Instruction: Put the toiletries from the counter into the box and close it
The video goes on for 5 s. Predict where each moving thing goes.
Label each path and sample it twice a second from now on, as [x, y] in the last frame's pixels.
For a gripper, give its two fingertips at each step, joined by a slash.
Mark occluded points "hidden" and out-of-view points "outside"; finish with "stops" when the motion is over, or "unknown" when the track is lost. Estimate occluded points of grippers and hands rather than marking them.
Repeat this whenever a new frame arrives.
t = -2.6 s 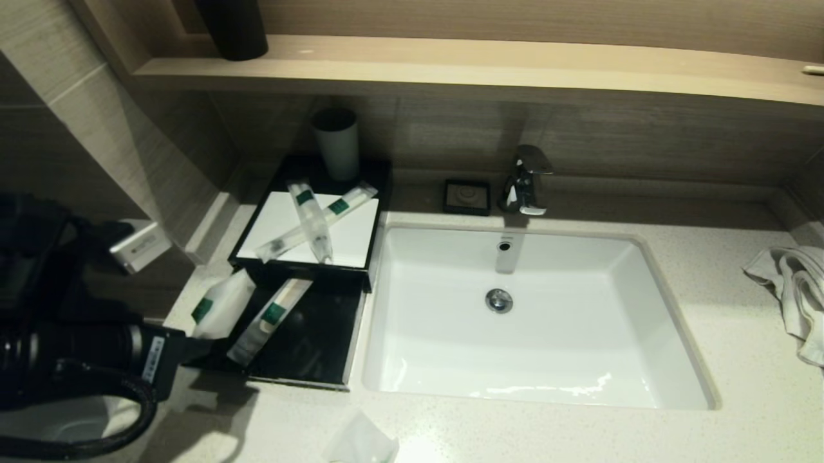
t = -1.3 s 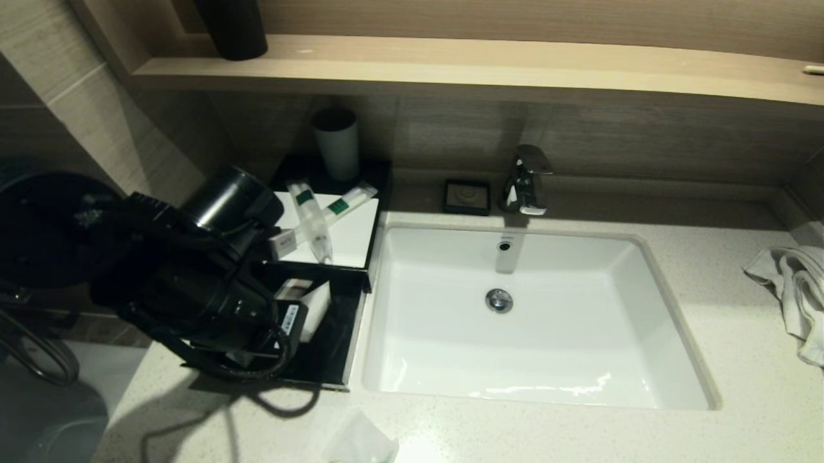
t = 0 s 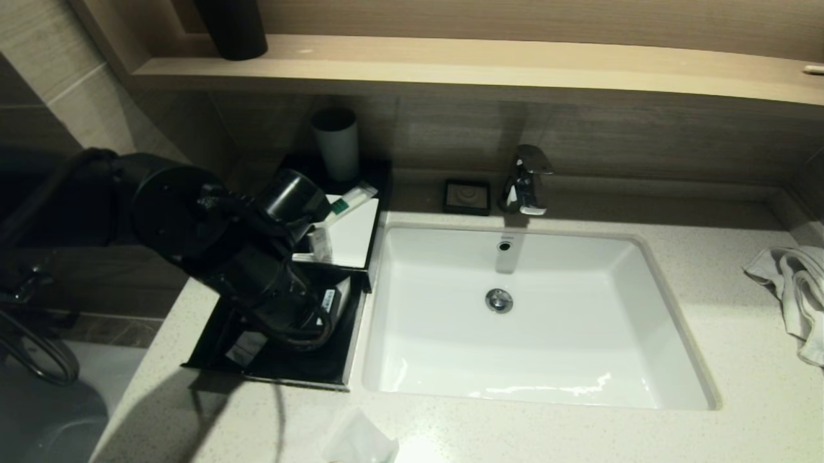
robot's left gripper: [320, 332]/[321, 332] [329, 324]/[331, 324] [330, 314]/[331, 315] [305, 325]/[307, 325] [310, 321]/[311, 321] [317, 316]/[319, 316] [321, 306]/[323, 306] [301, 302]/[338, 304] [284, 285]/[341, 288] [314, 285]/[316, 285] [330, 293]/[331, 293]

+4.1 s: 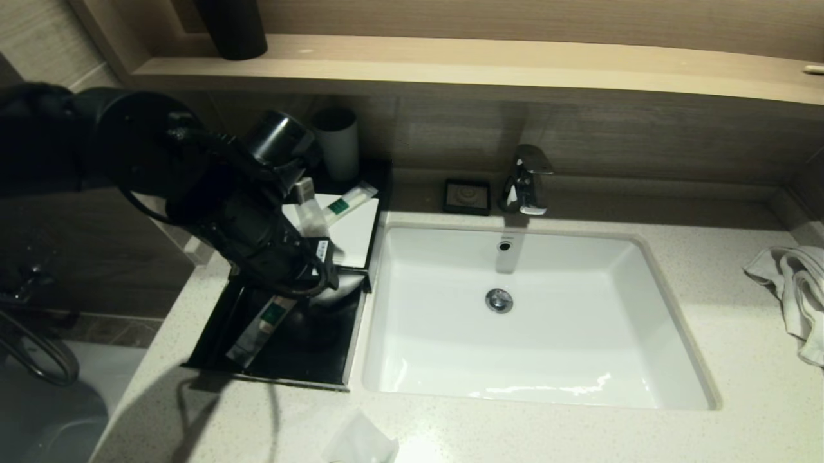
robot's left gripper: [289, 283]/[335, 284] [317, 288]/[319, 288] [334, 292]/[335, 291] [343, 291]/[344, 291] [346, 290]/[347, 290] [347, 292]/[349, 291] [345, 291]/[347, 291] [346, 274]/[348, 274] [344, 279]/[346, 279] stops

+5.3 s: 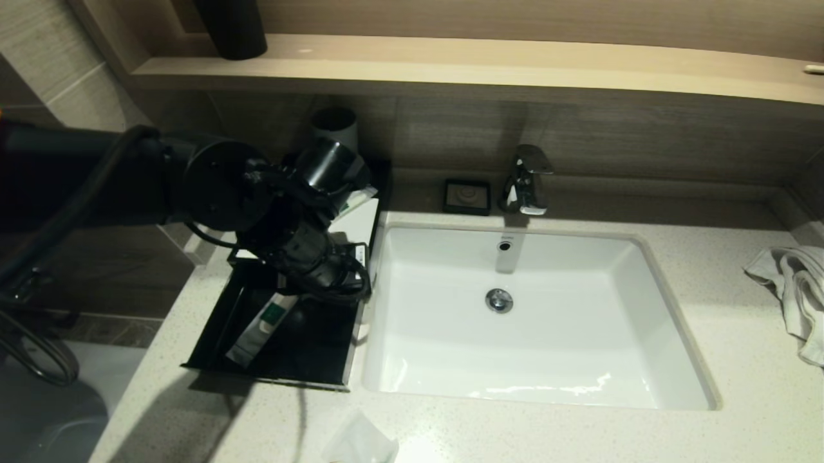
small white packet with green label: hidden [330, 286] hidden [331, 300] [331, 301] [332, 302] [333, 297] stops
robot's left gripper: [343, 284]/[345, 284] [338, 274]/[339, 274] [338, 281]/[339, 280] [335, 292]/[336, 292] [340, 284]/[342, 284] [324, 287]/[326, 287] [312, 316]/[313, 316] [320, 321]/[322, 321] [328, 306]/[330, 306] [303, 296]/[305, 296] [286, 339]/[288, 339]

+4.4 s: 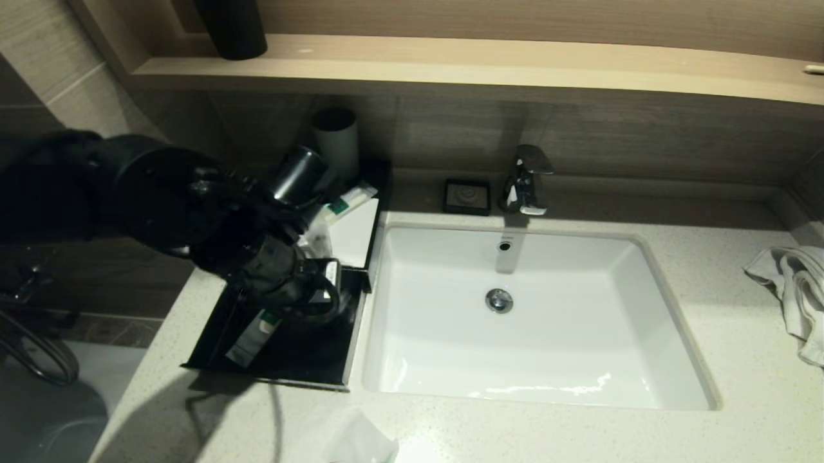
robot's left gripper: [311, 297]/[313, 297] [287, 320]/[289, 320] [306, 407]/[308, 408] [344, 429]/[345, 430] [357, 430]/[359, 431] [368, 424]/[370, 425] [350, 404]/[387, 437] [341, 399]/[394, 449] [337, 400]/[395, 457] [334, 400]/[395, 460] [348, 416]/[376, 444]

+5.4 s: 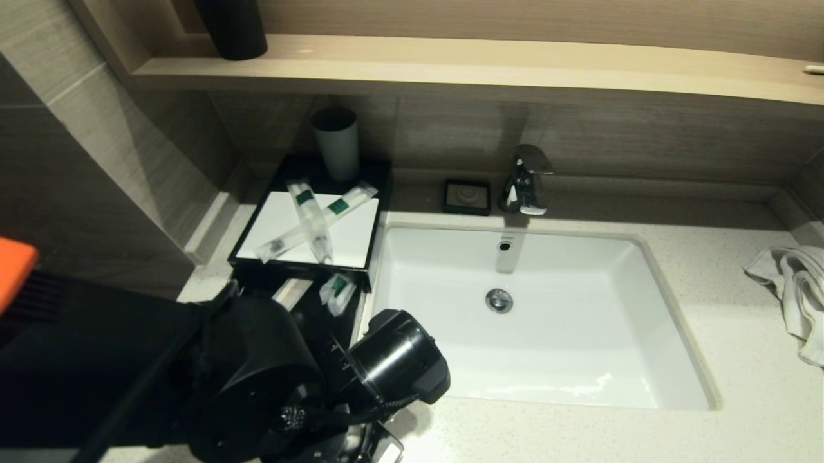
robot's left gripper: [360, 430]/[362, 431] [360, 420]/[362, 421] [348, 382]/[349, 383] [334, 320]/[335, 321] [323, 304]/[325, 304] [324, 310]/[326, 310] [327, 314]/[329, 314] [311, 312]/[344, 321] [300, 273]/[360, 283] [285, 236]/[330, 242] [275, 208]/[277, 208]

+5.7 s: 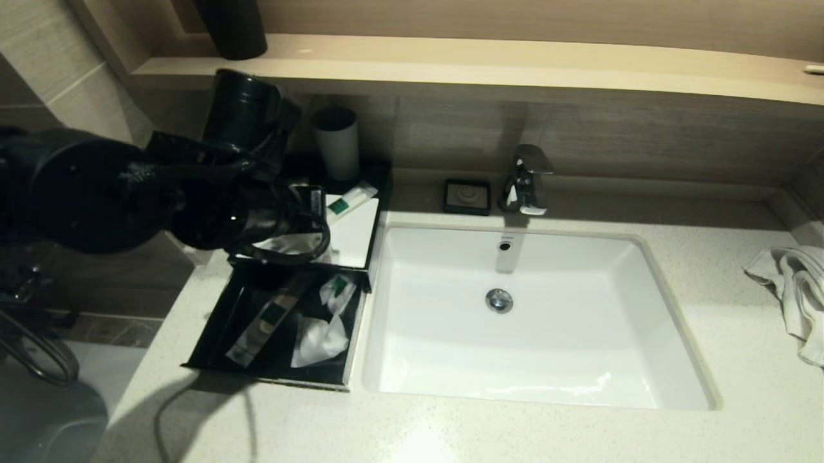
robot's left gripper: [296, 208]/[297, 208] [310, 230]/[312, 230] [320, 232]/[322, 232] [302, 231]/[335, 226] [289, 238]/[348, 230] [287, 245]/[354, 234] [287, 250]/[356, 236] [284, 251]/[354, 236] [285, 251]/[351, 236] [309, 246]/[329, 241] [317, 242]/[319, 241]

